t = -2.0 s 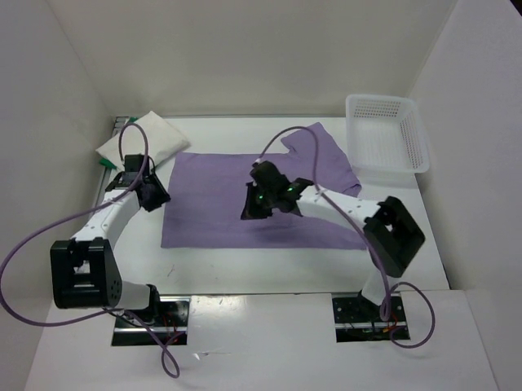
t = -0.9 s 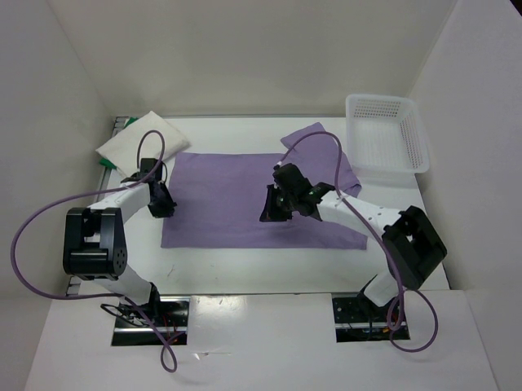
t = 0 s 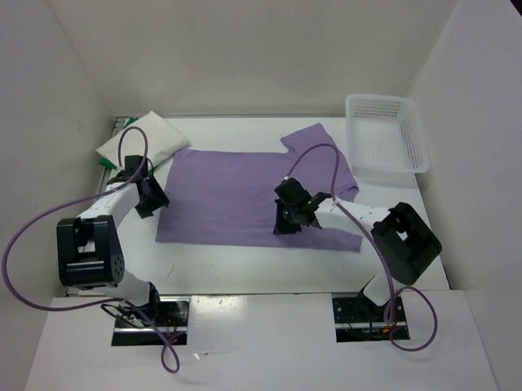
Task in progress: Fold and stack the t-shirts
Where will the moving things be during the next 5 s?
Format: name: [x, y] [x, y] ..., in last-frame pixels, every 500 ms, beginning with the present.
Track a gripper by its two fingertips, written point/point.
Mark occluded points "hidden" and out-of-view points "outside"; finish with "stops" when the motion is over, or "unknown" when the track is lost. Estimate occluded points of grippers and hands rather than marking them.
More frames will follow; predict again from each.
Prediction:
purple t-shirt: [263, 194] [263, 194] [263, 194] [263, 196] [263, 196] [262, 197] [260, 212] stops
robot's left gripper: [153, 213]/[165, 205] [206, 226]/[206, 226] [209, 232]/[209, 232] [206, 254]/[207, 253] [211, 230]/[211, 230] [217, 236]/[218, 236] [212, 261]/[212, 260] [186, 169]/[186, 169] [165, 165]/[174, 159] [163, 170]/[171, 166] [166, 168]/[166, 168]
robot's right gripper: [275, 232]/[275, 232] [281, 234]/[281, 234] [281, 235]/[281, 235] [287, 252]/[287, 252] [289, 228]/[289, 228] [285, 233]/[285, 233] [285, 255]/[285, 255] [291, 202]/[291, 202] [288, 199]/[288, 199] [289, 195]/[289, 195] [290, 169]/[293, 170]

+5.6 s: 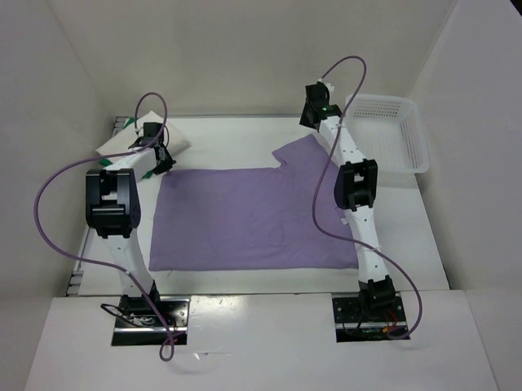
purple t-shirt: [260, 213] [260, 213] [260, 213] [260, 213] [259, 215] [256, 222] [255, 229] stops
robot's left gripper: [166, 169]/[166, 169] [169, 168]/[169, 168] [170, 168]/[170, 168] [169, 168]/[169, 168] [169, 169]/[169, 169] [158, 181]/[158, 181] [157, 197]/[157, 197] [153, 204]/[153, 204] [152, 201]/[154, 199] [177, 202]/[179, 201] [180, 206]/[181, 205]
robot's right gripper: [305, 123]/[312, 125] [306, 132]/[315, 134] [308, 136]/[314, 137] [310, 135]/[310, 135] [334, 139]/[334, 139] [340, 183]/[340, 183] [340, 207]/[340, 207] [350, 221]/[350, 221] [340, 213]/[340, 213] [308, 208]/[312, 209] [302, 209]/[307, 210]

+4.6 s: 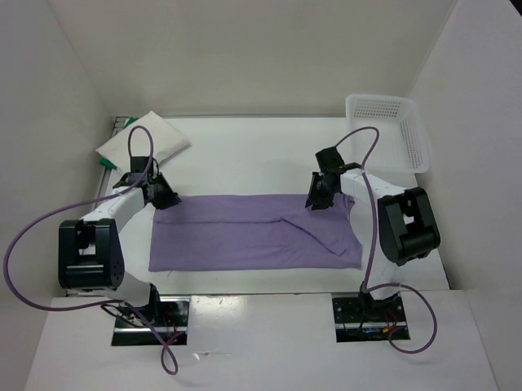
robot's right gripper: [306, 206]/[311, 208] [301, 209]/[306, 211] [302, 216]/[305, 216] [288, 236]/[288, 236] [286, 223]/[293, 223] [292, 228]/[300, 227] [293, 232]/[301, 231] [296, 234]/[302, 234] [299, 235]/[299, 235] [290, 246]/[290, 246] [281, 252]/[288, 252]

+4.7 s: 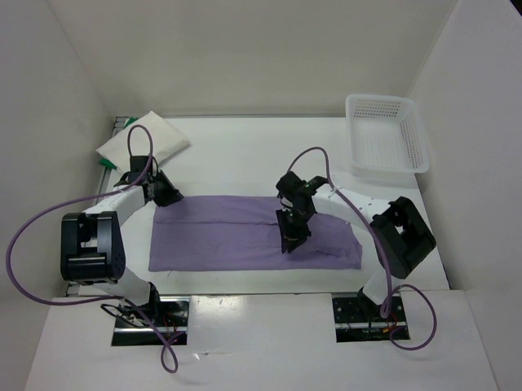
purple t-shirt: [255, 233] [255, 233] [255, 233] [248, 227] [235, 218] [222, 208] [219, 206] [216, 204] [216, 201] [216, 197] [223, 194]
robot's left gripper: [180, 197]/[182, 196] [182, 194]/[183, 193] [182, 204]/[183, 202] [171, 192]/[172, 191] [190, 179]/[191, 177] [202, 165]/[202, 165] [201, 168]/[201, 168] [204, 168]/[204, 168] [210, 169]/[211, 169] [209, 179]/[211, 177] [202, 182]/[210, 178]
robot's right gripper: [283, 252]/[287, 251] [290, 232]/[290, 232] [301, 211]/[301, 211] [307, 206]/[307, 206] [276, 182]/[276, 182] [247, 118]/[247, 118] [294, 194]/[294, 194] [307, 196]/[307, 196] [284, 150]/[284, 150] [226, 220]/[238, 222] [222, 241]/[227, 243]

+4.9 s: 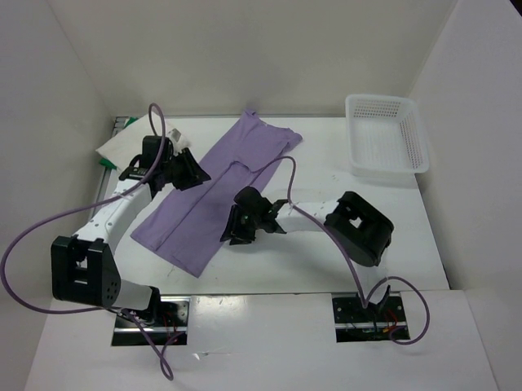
purple t-shirt: [217, 194] [248, 195] [268, 196] [268, 197] [266, 198] [264, 200] stops
robot's left gripper: [203, 181]/[210, 177] [209, 193]/[217, 189] [216, 220]/[222, 217] [223, 264]/[228, 262] [224, 266]/[236, 262] [215, 273]/[226, 268] [206, 279]/[216, 272] [212, 285]/[221, 276] [210, 283]/[216, 277] [214, 280]/[216, 277] [215, 267]/[215, 267]
robot's right gripper: [222, 240]/[229, 243] [249, 232]/[249, 232] [297, 229]/[305, 234] [309, 246]/[317, 253] [299, 268]/[299, 269] [296, 275]/[303, 282] [291, 276]/[298, 282] [292, 275]/[297, 279] [292, 276]/[297, 279] [292, 275]/[295, 277] [293, 268]/[293, 268]

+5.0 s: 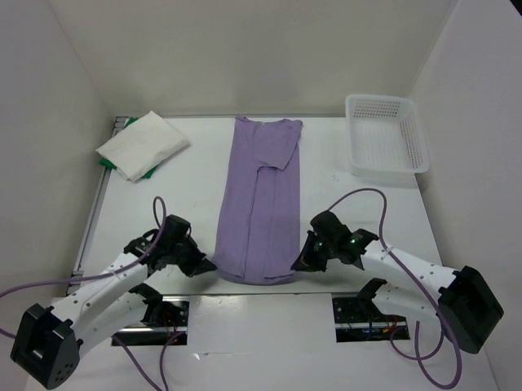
purple t-shirt: [261, 203] [262, 184] [263, 167] [266, 165] [266, 164] [265, 164] [267, 173] [275, 187] stops
robot's left gripper: [215, 267]/[215, 267] [216, 200]/[216, 200] [224, 161]/[224, 161] [233, 162]/[233, 162] [225, 162]/[229, 159] [246, 200]/[249, 198] [235, 217]/[238, 215] [224, 222]/[228, 220] [252, 226]/[255, 225] [248, 233]/[252, 231] [241, 231]/[246, 228]
robot's right gripper: [293, 268]/[293, 268] [301, 201]/[301, 201] [304, 173]/[304, 173] [307, 166]/[307, 166] [307, 153]/[308, 153] [274, 197]/[274, 197] [281, 212]/[281, 212] [286, 219]/[286, 219] [273, 207]/[273, 207] [270, 180]/[270, 180] [276, 165]/[276, 165]

